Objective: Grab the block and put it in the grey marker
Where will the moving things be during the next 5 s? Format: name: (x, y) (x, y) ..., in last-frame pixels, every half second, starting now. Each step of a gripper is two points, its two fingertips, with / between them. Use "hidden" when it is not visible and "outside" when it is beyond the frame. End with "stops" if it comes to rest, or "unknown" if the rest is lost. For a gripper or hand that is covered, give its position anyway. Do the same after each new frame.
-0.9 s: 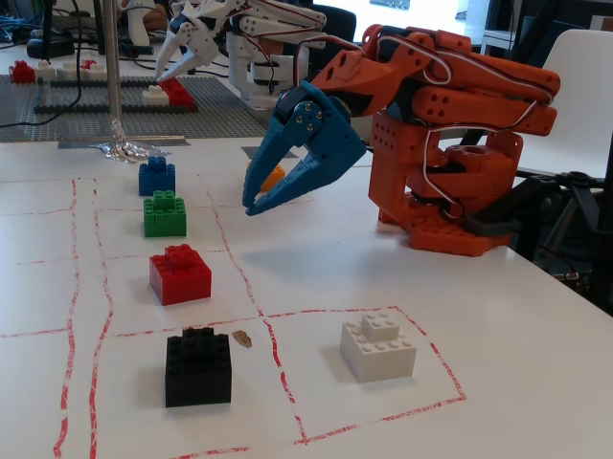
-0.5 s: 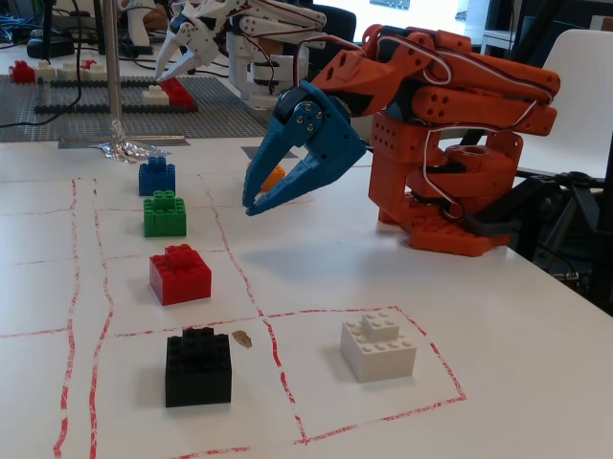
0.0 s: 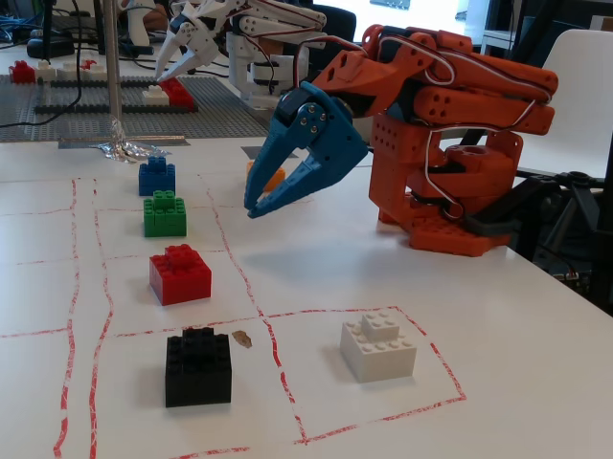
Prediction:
green block: (165, 215) (165, 215) (165, 215) (165, 215) (165, 215) (165, 215) (165, 215) (171, 215) (177, 214) (187, 207) (210, 171)
blue gripper: (248, 208)/(250, 217) (248, 208)/(250, 217) (226, 191)/(248, 198) (204, 174)/(246, 180) (178, 176)/(237, 181) (149, 189)/(225, 195) (120, 203)/(212, 209) (132, 211)/(209, 214) (145, 219)/(207, 219) (160, 218)/(209, 215) (186, 181)/(231, 177)

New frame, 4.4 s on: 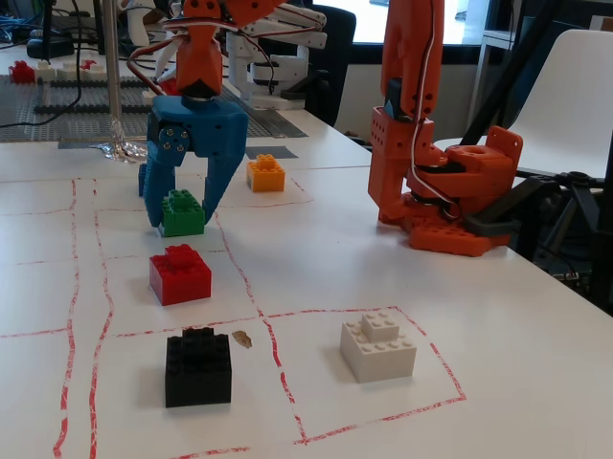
green block: (182, 214) (205, 178) (229, 142) (252, 105) (265, 122) (269, 132) (267, 136) stops
blue gripper: (155, 226)/(205, 223) (181, 188)/(226, 185) (207, 151)/(248, 146) (233, 114)/(269, 108) (246, 131)/(281, 127) (253, 127)/(291, 125) (256, 108)/(301, 110) (259, 90)/(310, 94) (272, 139)/(287, 139) (235, 181)/(239, 188) (236, 205)/(238, 213)

